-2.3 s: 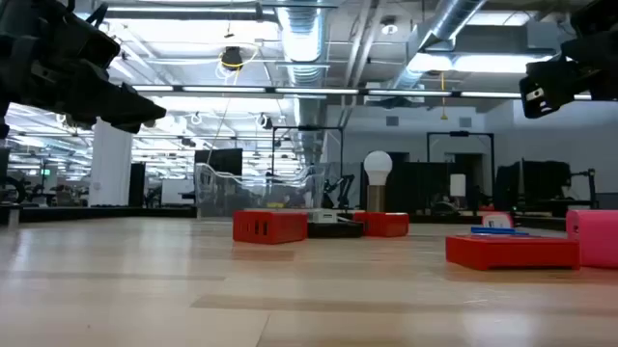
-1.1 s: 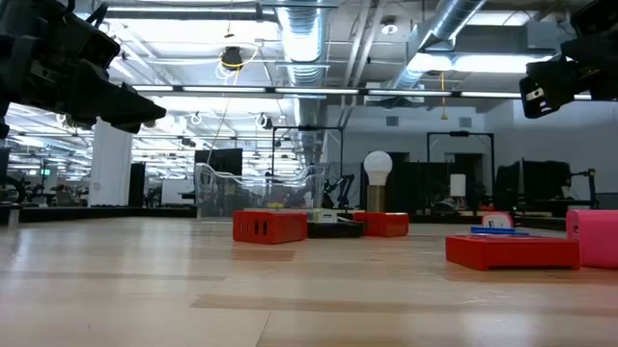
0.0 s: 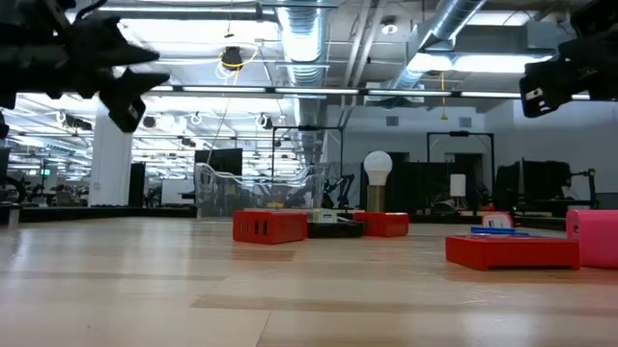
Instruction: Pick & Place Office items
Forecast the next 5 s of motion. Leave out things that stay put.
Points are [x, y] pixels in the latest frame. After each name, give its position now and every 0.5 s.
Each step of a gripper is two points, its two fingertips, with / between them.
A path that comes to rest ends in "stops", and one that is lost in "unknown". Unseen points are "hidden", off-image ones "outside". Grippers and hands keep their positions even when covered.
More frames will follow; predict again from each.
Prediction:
robot's left gripper: [171, 77]/[161, 60] [171, 63]/[158, 48] [172, 29]/[157, 12] outside outside outside outside outside outside stops
robot's right gripper: [552, 55]/[522, 71] [537, 11]/[511, 25] outside outside outside [519, 85]/[528, 87] [565, 73]/[590, 88] [568, 169]/[603, 158] [579, 200]/outside [599, 236]/outside [612, 267]/outside

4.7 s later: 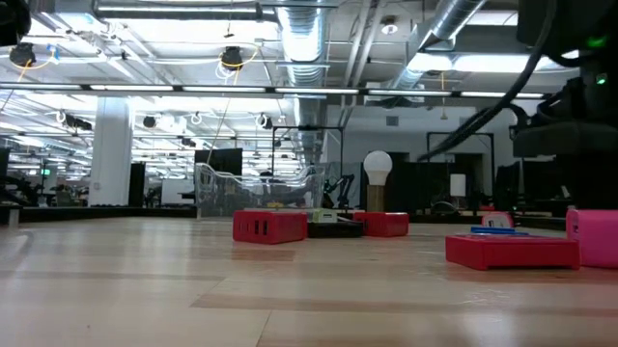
slim red power bank: hidden hidden hidden [492, 172] [427, 107] hidden hidden hidden hidden hidden hidden
robot's right gripper: [615, 259]/outside [612, 267]/outside [588, 258]/[611, 256] [445, 171]/[463, 175] [408, 54]/[420, 73] outside outside outside outside outside outside

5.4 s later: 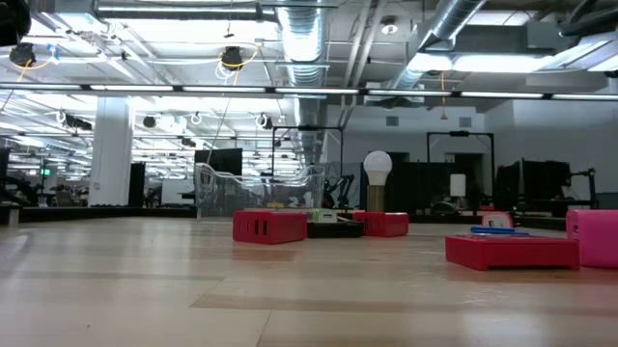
blue charger: [499, 237] [499, 237] [499, 237] [499, 237] [499, 237] [499, 237] [509, 233] [519, 229] [522, 227] [522, 227] [485, 154]
robot's right gripper: outside outside outside outside [563, 79]/[493, 77] [573, 200]/[502, 194] [520, 203]/[460, 201] [555, 241]/[488, 237] [568, 268]/[495, 260] [521, 256]/[505, 254] [462, 179]/[447, 176]

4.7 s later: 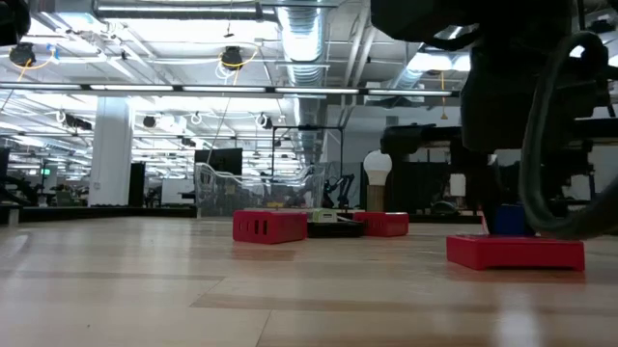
blue charger: [515, 224] [464, 107] [571, 12] hidden hidden hidden hidden hidden hidden hidden hidden
robot's right gripper: [511, 250]/[498, 248] [474, 125]/[464, 123] outside outside outside outside outside outside outside [498, 10]/[458, 36] [527, 228]/[468, 215]

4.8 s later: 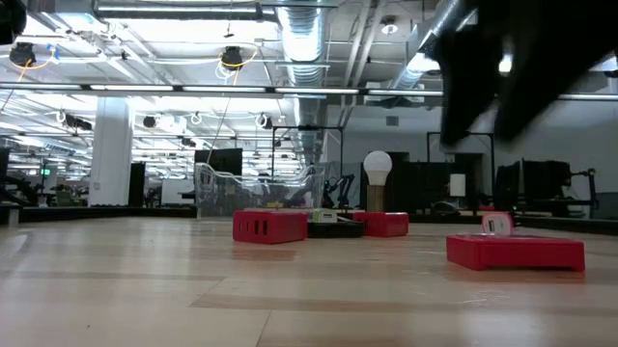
wide flat red box: [516, 253] [516, 253] [516, 253] [516, 253] [518, 253] [480, 194] [546, 79] hidden hidden hidden hidden
robot's right gripper: [507, 160]/[453, 160] [528, 256]/[466, 241] [498, 245]/[446, 232] [506, 275]/[454, 255] [482, 265]/[457, 256] [449, 195]/[424, 193] outside/[574, 107] outside outside outside outside

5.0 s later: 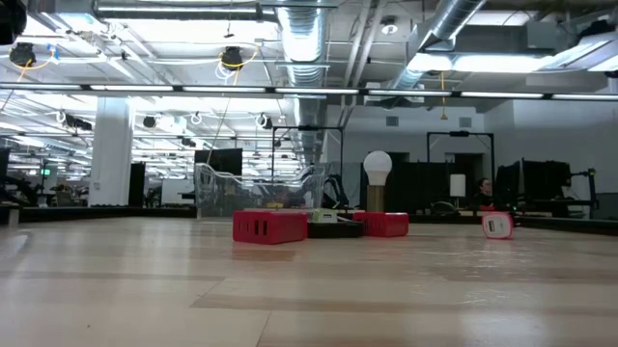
flat black device: [333, 229] [333, 229] [333, 229] [333, 229] [333, 229] [333, 229] [333, 229] [333, 229] [333, 229] [359, 189] [433, 164]
robot's right gripper: outside outside [521, 45]/[509, 44] [361, 81]/[353, 96] [348, 206]/[334, 209] [327, 200]/[313, 196] [334, 213]/[321, 210] [340, 242]/[328, 234] [337, 240]/[332, 236] [342, 197]/[336, 192] [450, 164]/[436, 163]

